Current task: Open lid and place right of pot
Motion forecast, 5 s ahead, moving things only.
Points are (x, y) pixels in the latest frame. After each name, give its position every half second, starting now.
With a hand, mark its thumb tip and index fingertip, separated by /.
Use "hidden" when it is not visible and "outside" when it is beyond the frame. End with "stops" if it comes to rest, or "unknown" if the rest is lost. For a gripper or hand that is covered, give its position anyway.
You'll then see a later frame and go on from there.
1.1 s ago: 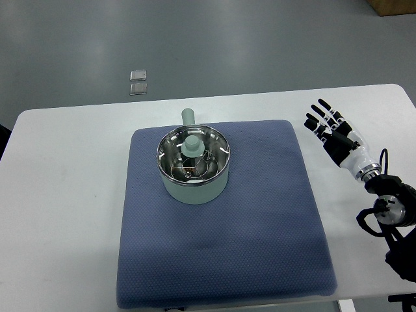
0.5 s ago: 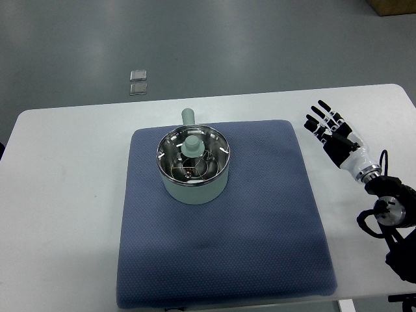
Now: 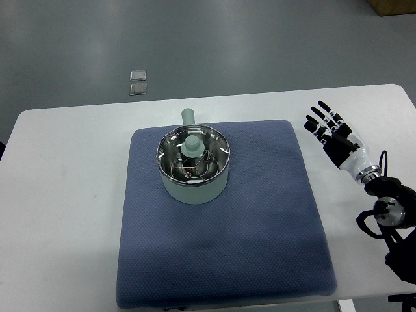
black and white robot hand: (306, 125)/(319, 102) (307, 117)/(320, 93) (305, 113)/(316, 83) (287, 111)/(287, 78) (245, 111)/(224, 80) (217, 117)/(185, 89) (209, 130)/(183, 110) (202, 142)/(180, 131) (201, 147)/(181, 141) (201, 148)/(183, 146) (202, 146)/(184, 145)

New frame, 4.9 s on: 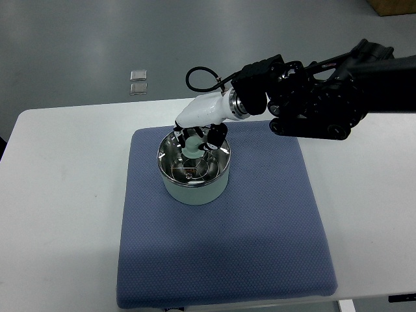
glass lid with green knob: (194, 155) (197, 149) (240, 129) (283, 133) (281, 159) (268, 168) (263, 174) stops
black and white robot hand: (201, 148)/(183, 146) (204, 142)/(187, 140) (248, 120)/(231, 118) (290, 126)/(273, 122) (287, 154)/(272, 150) (274, 163)/(259, 159) (269, 170)/(254, 165) (282, 163)/(253, 136) (296, 123)/(277, 85) (294, 82)/(298, 45) (296, 86)/(308, 57)

